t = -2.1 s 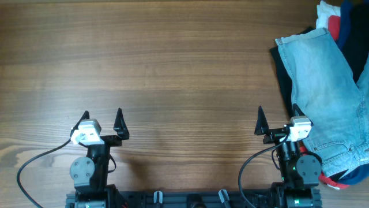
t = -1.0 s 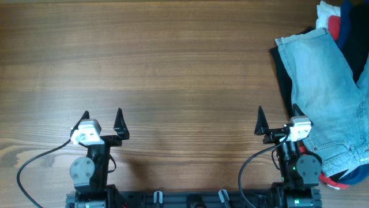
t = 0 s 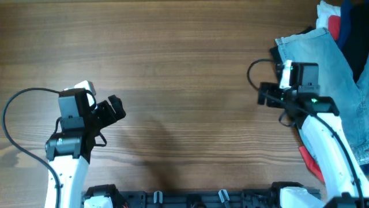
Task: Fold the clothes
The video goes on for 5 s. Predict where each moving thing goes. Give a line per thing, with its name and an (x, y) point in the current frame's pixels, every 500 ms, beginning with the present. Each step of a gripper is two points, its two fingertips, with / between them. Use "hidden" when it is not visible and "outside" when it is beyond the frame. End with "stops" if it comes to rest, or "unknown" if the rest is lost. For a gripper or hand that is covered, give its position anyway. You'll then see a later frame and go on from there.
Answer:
light blue denim shorts: (333, 104) (333, 104) (331, 102) (328, 99) (318, 96) (278, 91) (258, 90) (253, 90) (252, 91) (239, 92) (182, 98)
robot's left gripper: (93, 113)/(119, 101) (94, 113)/(120, 102) (94, 113)/(121, 102) (94, 113)/(121, 102) (95, 114)/(121, 102) (95, 114)/(121, 102) (96, 113)/(122, 102) (149, 112)/(168, 108) (204, 125)/(221, 122) (210, 133)/(210, 133) (126, 98)/(127, 98)
robot's right gripper: (262, 91)/(290, 94) (290, 103)/(303, 109) (302, 101)/(302, 101) (306, 81)/(306, 81) (303, 82)/(304, 83) (256, 52)/(256, 52) (197, 52)/(208, 50) (282, 59)/(310, 70) (289, 68)/(319, 82) (289, 68)/(319, 81) (278, 70)/(305, 77)

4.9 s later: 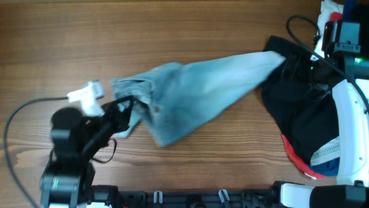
light blue denim shorts: (187, 95) (159, 107) (159, 107) (163, 95) (215, 40) (219, 56) (226, 85) (201, 88) (175, 92) (159, 96) (157, 98)
robot's left gripper: (131, 97)/(132, 97) (127, 88)/(128, 88) (128, 92)/(129, 92) (130, 59)/(130, 59) outside outside (156, 78)/(157, 78) (96, 94)/(96, 94) (84, 95)/(85, 95) (84, 94)/(84, 94) (89, 101)/(106, 91)
robot's right gripper: (285, 69)/(313, 79) (246, 73)/(271, 74) (222, 64)/(234, 69) (252, 65)/(252, 65) (297, 67)/(297, 67) (315, 72)/(315, 72) (312, 77)/(313, 77) (267, 100)/(267, 100) (248, 129)/(248, 129) (257, 101)/(258, 101) (256, 131)/(260, 132)

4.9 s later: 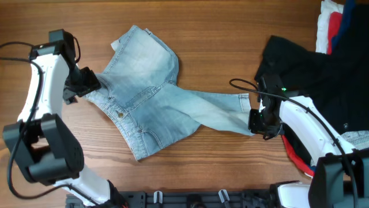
light blue denim shorts: (157, 98) (156, 98) (152, 97) (147, 97) (144, 99) (140, 101) (142, 99) (144, 96) (144, 96) (145, 96) (167, 89)
robot's left gripper: (79, 100)/(97, 91) (127, 135)/(148, 126) (140, 151)/(140, 150) (85, 147)/(91, 140) (84, 108)/(96, 98) (95, 107)/(109, 97) (99, 116)/(112, 107) stops
robot's right gripper: (255, 132)/(262, 133) (257, 128)/(257, 128) (257, 128)/(257, 128) (250, 127)/(260, 129) (213, 75)/(221, 75) (160, 39)/(168, 42) (154, 56)/(155, 56) (165, 48)/(168, 49) (165, 41)/(169, 42) (175, 47)/(175, 47) (228, 55)/(240, 59)

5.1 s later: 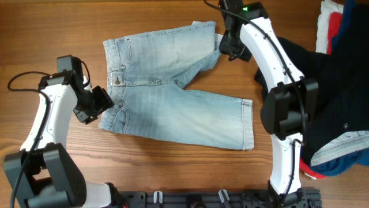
light blue denim shorts: (172, 88) (173, 88) (181, 88) (191, 88) (185, 89) (170, 90) (141, 93) (141, 93) (141, 93) (145, 94) (156, 96)
robot's left gripper: (99, 116)/(112, 106) (98, 116)/(112, 106) (98, 115)/(112, 105) (105, 92)/(116, 84) (129, 83)/(143, 77) (112, 90)/(112, 90) (88, 101)/(97, 92) (87, 104)/(96, 95) (87, 104)/(96, 95) (87, 104)/(97, 95) (86, 108)/(98, 97)
robot's right gripper: (230, 51)/(243, 56) (220, 45)/(231, 51) (252, 44)/(254, 45) (257, 58)/(262, 60) (252, 61)/(257, 63) (261, 52)/(267, 54) (218, 53)/(230, 55) (205, 65)/(214, 69) (199, 57)/(208, 64) (220, 77)/(221, 77) (244, 82)/(253, 83)

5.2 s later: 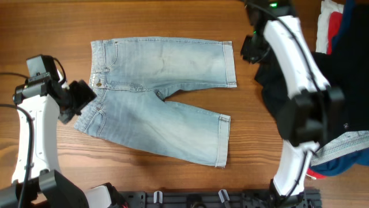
robot's left gripper: (76, 111)/(93, 95) (77, 130)/(100, 110) (82, 138)/(105, 119) stops
robot's right gripper: (251, 62)/(262, 65) (257, 57)/(270, 61) (283, 60)/(295, 66) (269, 114)/(279, 120) (223, 146)/(233, 147) (215, 144)/(231, 143) (196, 168)/(210, 150) (200, 173)/(209, 161) (203, 170)/(221, 168) (196, 155)/(209, 173) (204, 159)/(211, 171)

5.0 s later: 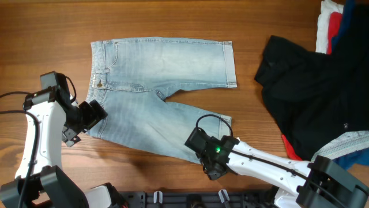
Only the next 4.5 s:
light blue denim shorts: (160, 97) (161, 95) (163, 93) (162, 93) (158, 96) (152, 95) (142, 90) (139, 87) (137, 86) (137, 85)
robot's left gripper: (82, 138)/(104, 118) (82, 136)/(105, 116) (101, 146)/(119, 126) (101, 135)/(102, 133) (91, 126)/(91, 126) (78, 132)/(78, 131) (69, 107)/(70, 107) (65, 97)/(65, 97) (63, 90)/(64, 90) (44, 83)/(52, 73)
robot's right gripper: (204, 159)/(211, 171) (214, 156)/(214, 156) (223, 145)/(223, 145) (223, 146)/(223, 146) (226, 138)/(226, 138) (229, 101)/(229, 101) (207, 66)/(207, 66) (195, 54)/(196, 54) (190, 51)/(191, 51) (189, 64)/(215, 59)

